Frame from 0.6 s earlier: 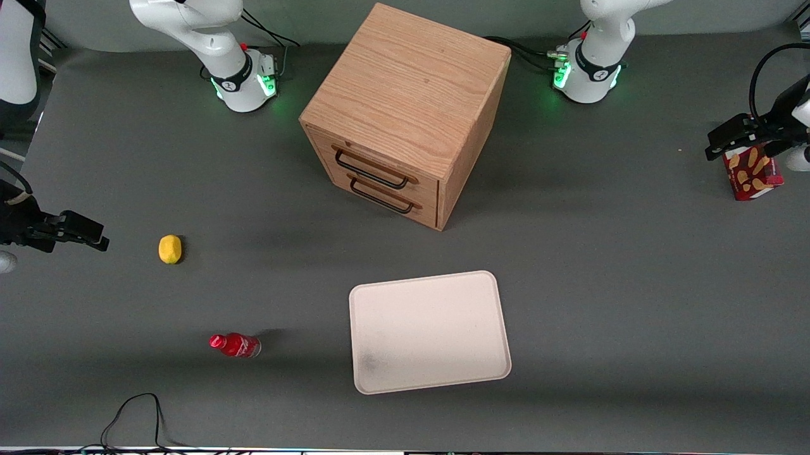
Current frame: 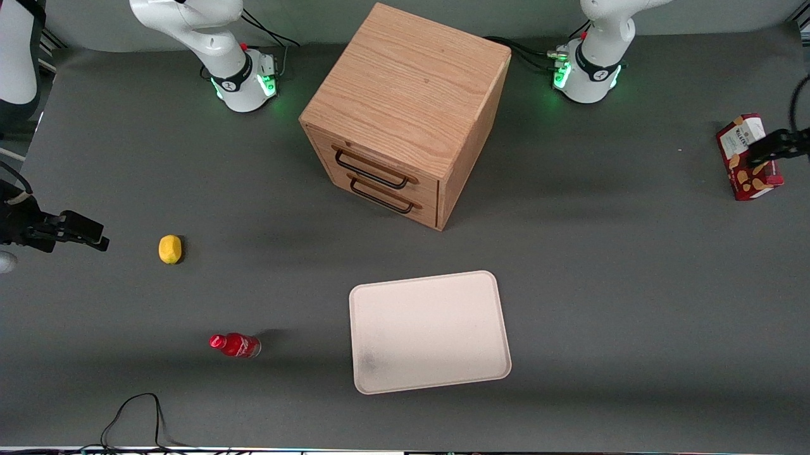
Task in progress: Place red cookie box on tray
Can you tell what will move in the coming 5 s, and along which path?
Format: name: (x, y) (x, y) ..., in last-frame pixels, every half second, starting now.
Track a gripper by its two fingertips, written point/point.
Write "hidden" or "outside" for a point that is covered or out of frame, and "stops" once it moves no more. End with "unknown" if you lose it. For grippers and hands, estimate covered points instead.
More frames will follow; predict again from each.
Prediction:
red cookie box: (749, 158) (749, 158) (749, 158) (749, 158) (748, 158) (760, 189) (723, 231) (661, 270) (561, 312) (512, 316) (490, 315)
right gripper: (748, 161)/(751, 149) (746, 158)/(750, 148) (744, 156)/(749, 146) (741, 154)/(746, 145) (742, 153)/(748, 145) (756, 184)/(763, 177) (718, 223)/(724, 217) (653, 259)/(658, 253) (554, 304)/(556, 299) (503, 310)/(504, 306) (481, 312)/(480, 308)

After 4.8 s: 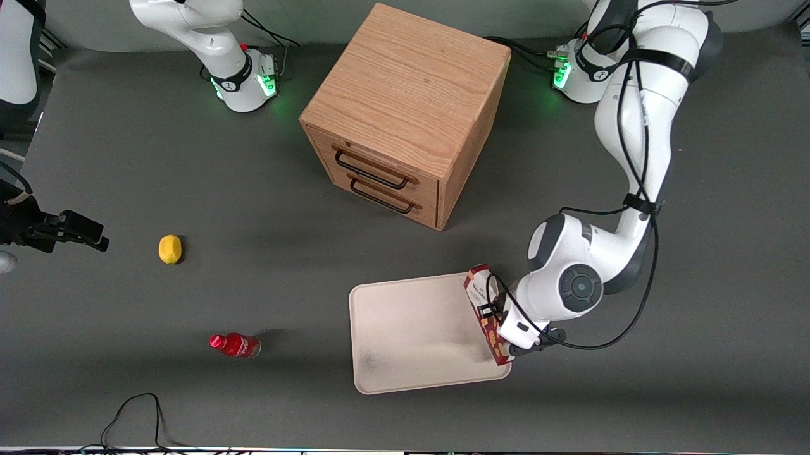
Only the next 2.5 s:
right gripper: (480, 311)/(480, 307) (481, 314)/(481, 309) (483, 317)/(482, 311) (500, 314)/(498, 305) (621, 265)/(618, 253) (715, 200)/(716, 185)

